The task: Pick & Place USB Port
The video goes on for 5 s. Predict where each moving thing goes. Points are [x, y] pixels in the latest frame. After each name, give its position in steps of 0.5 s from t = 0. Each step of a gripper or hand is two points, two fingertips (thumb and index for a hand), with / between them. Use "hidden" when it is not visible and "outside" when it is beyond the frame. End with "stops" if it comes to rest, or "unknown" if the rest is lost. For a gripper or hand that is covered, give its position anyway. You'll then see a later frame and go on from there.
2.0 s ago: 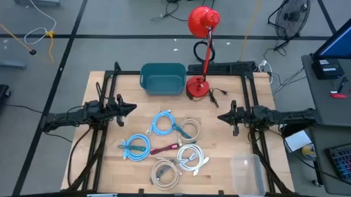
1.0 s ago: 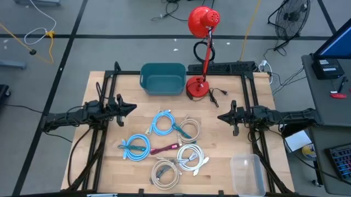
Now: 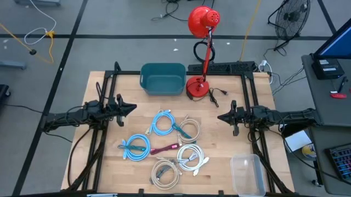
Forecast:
robot's left gripper: [137, 106]/[137, 107] [137, 106]/[137, 107] [132, 95]/[132, 96] [107, 80]/[107, 81] [112, 88]/[112, 89] [158, 105]/[158, 107] [157, 95]/[157, 96] [149, 109]/[149, 110] [147, 111]/[148, 111] [149, 111]/[151, 115] [153, 114]/[156, 118]
robot's right gripper: [217, 119]/[217, 119] [217, 119]/[217, 119] [217, 119]/[217, 119] [217, 118]/[217, 118] [248, 99]/[248, 99] [225, 112]/[225, 112] [188, 109]/[188, 109] [191, 107]/[191, 107] [194, 101]/[195, 99] [194, 100]/[197, 96] [194, 101]/[197, 96]

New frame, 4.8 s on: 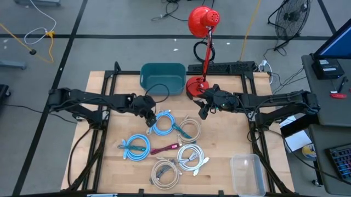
light blue coiled cable: [162, 123] [162, 123] [162, 123] [162, 123] [162, 123] [162, 122] [162, 122] [163, 121] [162, 109] [159, 85] [155, 77]
robot's left gripper: [153, 112]/[156, 117] [154, 112]/[158, 117] [156, 115]/[159, 119] [156, 115]/[159, 119] [156, 114]/[159, 119] [155, 115]/[158, 119] [157, 117]/[157, 118] [159, 115]/[159, 117] [162, 101]/[163, 102] [155, 73]/[156, 74] [155, 68]/[155, 69]

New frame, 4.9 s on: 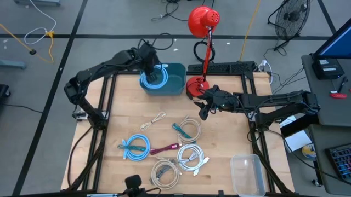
light blue coiled cable: [154, 77] [158, 78] [162, 80] [165, 81] [167, 83] [168, 85] stops
human hand: outside outside [145, 187]/[142, 183] [147, 187]/[144, 184] [150, 186]/[147, 183] [153, 187]/[149, 182] [154, 187]/[149, 182] outside outside outside outside
robot's left gripper: [152, 67]/[153, 68] [160, 72]/[160, 73] [163, 71]/[163, 72] [163, 72]/[164, 73] [166, 76]/[166, 77] [169, 78]/[169, 79] [167, 74]/[168, 79] [169, 71]/[170, 76] [165, 105]/[167, 111] [154, 110]/[157, 116] [153, 104]/[156, 110]
robot's right gripper: [194, 102]/[197, 97] [193, 101]/[196, 97] [193, 101]/[196, 97] [193, 101]/[196, 97] [193, 101]/[196, 97] [193, 101]/[196, 97] [193, 101]/[196, 97] [194, 102]/[196, 97] [193, 112]/[195, 107] [186, 123]/[187, 118] [185, 122]/[185, 117]

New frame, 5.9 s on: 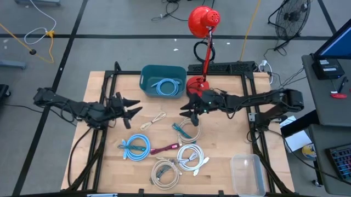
cream bundled USB cable: [153, 121] [153, 121] [153, 121] [153, 121] [153, 121] [154, 124] [154, 127] [157, 128] [168, 119] [183, 108] [182, 109]
robot's left gripper: [141, 102]/[143, 107] [141, 103]/[143, 109] [141, 104]/[143, 110] [142, 105]/[143, 111] [142, 105]/[143, 111] [142, 105]/[143, 111] [142, 105]/[143, 111] [141, 104]/[142, 110] [140, 104]/[142, 110] [155, 106]/[157, 112] [166, 105]/[167, 112]
robot's right gripper: [179, 113]/[180, 109] [165, 116]/[165, 111] [158, 126]/[157, 121] [156, 116]/[155, 111] [155, 121]/[154, 116] [157, 121]/[157, 117] [159, 120]/[159, 120] [164, 130]/[164, 130] [173, 123]/[173, 123] [190, 111]/[190, 111] [188, 113]/[188, 113]

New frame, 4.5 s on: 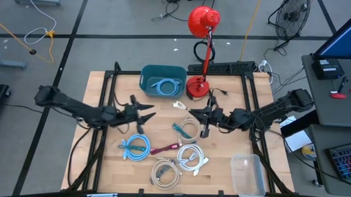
cream bundled USB cable: [183, 108] [182, 109] [195, 127] [211, 143] [211, 133] [201, 129] [188, 126] [185, 125] [185, 125] [184, 126] [181, 136]
robot's left gripper: [155, 106]/[157, 112] [166, 105]/[167, 112] [167, 111]/[167, 118] [167, 112]/[167, 118] [168, 112]/[169, 119] [190, 119]/[189, 127] [190, 120]/[190, 128] [190, 119]/[190, 127] [190, 127]/[190, 127] [187, 126]/[187, 126] [184, 137]/[184, 137]
robot's right gripper: [190, 111]/[190, 111] [188, 113]/[188, 113] [203, 130]/[203, 130] [221, 146]/[221, 146] [219, 133]/[219, 133] [208, 132]/[208, 132] [195, 128]/[195, 128] [192, 128]/[192, 128] [191, 126]/[191, 126] [195, 133]/[195, 129] [201, 145]/[200, 138]

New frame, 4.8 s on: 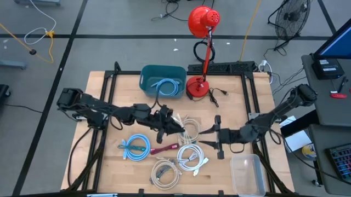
cream bundled USB cable: [182, 128] [180, 148] [191, 154] [194, 144] [196, 137] [196, 138] [196, 139] [196, 138] [196, 138] [198, 139] [201, 139]
robot's left gripper: [185, 130]/[185, 131] [182, 150]/[182, 150] [193, 155]/[193, 155] [196, 148]/[196, 148] [197, 139]/[197, 139] [197, 142]/[197, 142] [197, 141]/[197, 141] [198, 140]/[198, 140] [198, 139]/[198, 139] [194, 130]/[193, 130] [186, 123]/[184, 126]
robot's right gripper: [199, 141]/[199, 134] [204, 149]/[203, 143] [208, 157]/[206, 152] [200, 148]/[200, 146] [201, 151]/[201, 150] [199, 151]/[199, 149] [194, 148]/[194, 145] [194, 148]/[194, 146] [194, 149]/[194, 149] [195, 151]/[195, 151] [202, 142]/[202, 142]

